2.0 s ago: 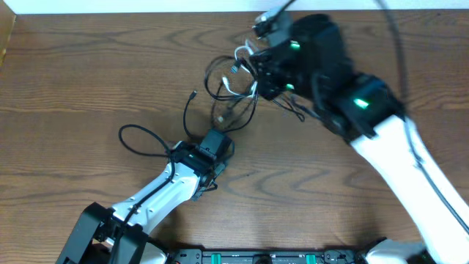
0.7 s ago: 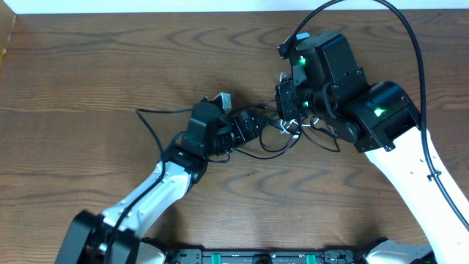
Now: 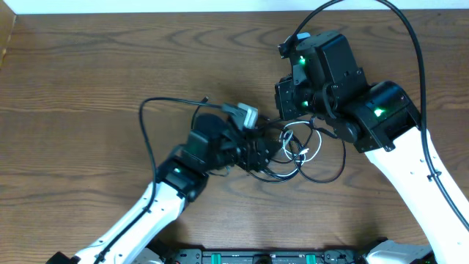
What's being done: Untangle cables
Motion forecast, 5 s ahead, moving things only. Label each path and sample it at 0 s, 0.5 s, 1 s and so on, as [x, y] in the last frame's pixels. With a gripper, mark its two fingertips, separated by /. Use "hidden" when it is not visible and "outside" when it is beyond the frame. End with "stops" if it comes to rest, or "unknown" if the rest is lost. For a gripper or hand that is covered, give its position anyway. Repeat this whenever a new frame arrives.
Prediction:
white cable: [300, 147] [298, 149] [296, 149] [282, 143] [265, 136] [251, 136] [235, 132] [222, 121] [199, 122] [206, 133] [205, 132]
long black cable: [267, 148] [266, 147] [265, 147] [263, 145] [260, 142] [251, 142] [259, 140] [287, 131] [288, 123] [281, 130] [276, 135]
short black cable: [278, 150] [271, 148] [270, 148] [264, 144] [258, 138] [243, 136] [251, 134] [279, 121] [278, 111] [271, 118] [264, 121]
robot's left gripper: [260, 132]/[282, 145] [257, 146]/[282, 160] [252, 148]/[273, 159] [262, 143]/[264, 143] [240, 116]/[242, 117] [229, 111]/[231, 112] [198, 104]/[200, 104] [159, 104]/[160, 104] [109, 122]/[111, 121] [106, 127]/[108, 126] [158, 114]/[160, 114]
robot's right gripper: [279, 89]/[281, 88] [281, 98]/[296, 94] [284, 103]/[300, 100] [296, 115]/[313, 113] [294, 140]/[315, 143] [263, 141]/[284, 146] [288, 150]/[309, 158] [326, 134]/[350, 148] [339, 108]/[370, 126] [305, 100]/[324, 101] [299, 131]/[313, 134]

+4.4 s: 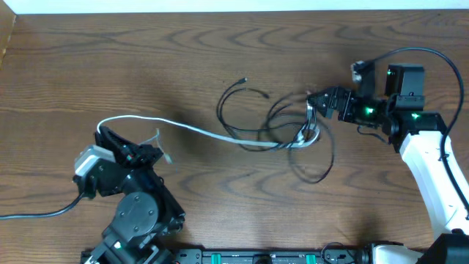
white cable: [207, 133] [205, 132] [203, 131] [202, 130] [188, 127] [182, 127] [201, 102] [212, 113] [251, 109] [274, 93] [264, 88]
long black cable: [282, 129] [277, 134] [272, 139] [267, 144] [267, 144] [267, 144] [256, 138] [249, 137] stops
short black cable: [272, 117] [266, 121] [259, 124] [253, 127] [253, 127] [253, 127] [248, 121] [247, 121] [250, 121] [253, 118] [254, 117]
robot's left gripper: [103, 129]/[104, 127] [148, 112]/[149, 111] [179, 123]/[180, 122] [145, 107]/[146, 107] [131, 106]/[133, 105] [120, 106]/[122, 105] [138, 115]/[140, 114] [157, 115]/[159, 114] [198, 117]/[200, 117] [213, 120]/[215, 120] [217, 102]/[218, 102]
robot's right gripper: [308, 98]/[329, 102] [303, 123]/[320, 126] [289, 143]/[303, 144] [266, 142]/[291, 136] [237, 170]/[259, 152] [232, 167]/[246, 151] [230, 107]/[230, 107] [243, 97]/[243, 97] [316, 92]/[316, 92] [338, 51]/[338, 51] [308, 81]/[308, 81]

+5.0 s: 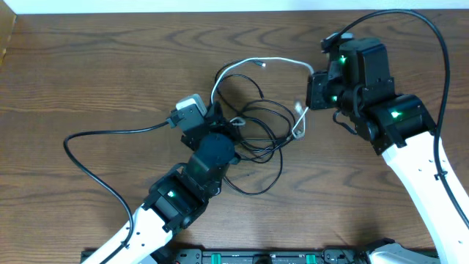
white cable: [264, 88] [256, 102] [248, 117] [245, 132] [250, 144] [254, 155] [253, 156] [251, 156] [246, 158] [245, 155] [245, 153]
robot's left gripper: [217, 102]/[218, 102] [211, 100]/[213, 100] [222, 105]/[223, 104] [233, 109]/[233, 108] [231, 128]/[232, 127] [238, 141]/[239, 140] [241, 141]/[244, 138] [235, 144]/[257, 124] [225, 116]/[256, 105] [196, 121]/[231, 111] [192, 129]/[228, 119]
robot's right gripper: [308, 81]/[308, 81] [278, 113]/[278, 113] [262, 125]/[263, 124] [260, 127]/[262, 120] [267, 129]/[287, 119] [270, 132]/[296, 130] [267, 141]/[294, 138] [258, 155]/[282, 149] [254, 150]/[279, 142] [243, 153]/[267, 145] [245, 151]/[263, 144]

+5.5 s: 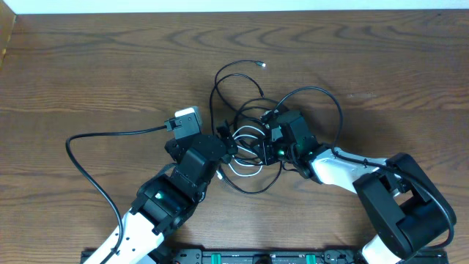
white cable: [245, 153] [255, 127] [276, 92] [308, 81] [269, 109] [308, 78] [271, 131] [270, 139] [268, 147] [349, 107] [426, 91]
robot's right gripper: [252, 147]/[257, 145] [260, 139]/[260, 139] [298, 76]/[298, 76] [327, 72]/[327, 72] [279, 95]/[279, 95] [315, 70]/[315, 70] [281, 122]/[281, 122] [292, 147]/[292, 147] [281, 151]/[281, 151] [374, 89]/[374, 89] [461, 108]/[461, 108]

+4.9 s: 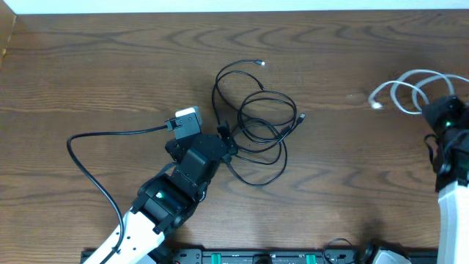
white cable: [420, 89] [449, 95] hidden [461, 111] [462, 108] stops
short black cable: [256, 114] [256, 114] [256, 114] [256, 114] [256, 114] [256, 114] [256, 114] [256, 114] [254, 115] [270, 112] [274, 117]
robot's left gripper: [191, 133]/[227, 123] [191, 133]/[227, 123] [191, 133]/[227, 123] [191, 133]/[227, 123] [191, 133]/[227, 123] [191, 133]/[227, 123] [191, 133]/[227, 123] [191, 133]/[227, 123] [191, 132]/[228, 122] [205, 127]/[240, 118] [258, 134]/[288, 130]
robot's right gripper: [446, 101]/[446, 101] outside outside outside outside outside [327, 95]/[348, 105] [285, 129]/[299, 135] [285, 127]/[285, 127] [296, 95]/[296, 95] [306, 106]/[306, 106]

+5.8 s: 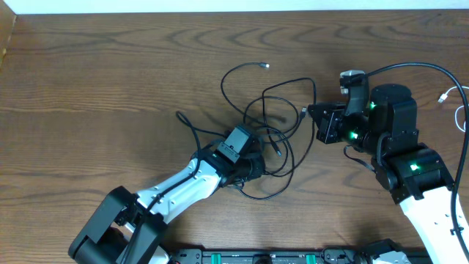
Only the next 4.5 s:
long black cable: [262, 141] [262, 141] [274, 137] [289, 128] [290, 126] [295, 125] [297, 126] [299, 129] [300, 132] [300, 132]
short black cable: [281, 125] [295, 133] [317, 116] [318, 87] [314, 93] [317, 97] [322, 95] [323, 97] [324, 105] [320, 97]
robot's left gripper: [261, 169]/[262, 168] [214, 136]/[215, 135] [214, 126]/[221, 122] [248, 113]/[266, 117] [272, 112]/[296, 122] [261, 114]/[281, 106] [258, 124]/[287, 117] [274, 116]/[303, 115] [282, 110]/[285, 109] [309, 122]/[329, 129]
robot's right gripper: [310, 108]/[310, 108] [352, 135]/[352, 135] [378, 70]/[378, 70] [355, 35]/[355, 35] [336, 48]/[336, 48] [341, 54]/[341, 54] [358, 46]/[358, 46] [359, 44]/[359, 44] [345, 58]/[345, 58] [356, 33]/[356, 33]

